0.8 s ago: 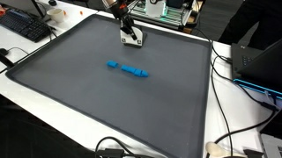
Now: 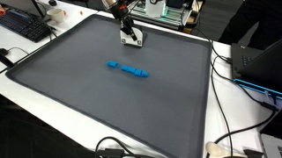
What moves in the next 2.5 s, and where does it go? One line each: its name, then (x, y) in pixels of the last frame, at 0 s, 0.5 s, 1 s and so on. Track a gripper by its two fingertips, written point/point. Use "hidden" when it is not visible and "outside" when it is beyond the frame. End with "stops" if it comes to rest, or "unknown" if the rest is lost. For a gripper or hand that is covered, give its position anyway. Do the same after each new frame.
gripper: (136, 40)/(136, 40) (137, 38)/(135, 41) (135, 34)/(131, 40) (133, 29)/(129, 35) (130, 17)/(128, 23) (129, 6)/(136, 10)

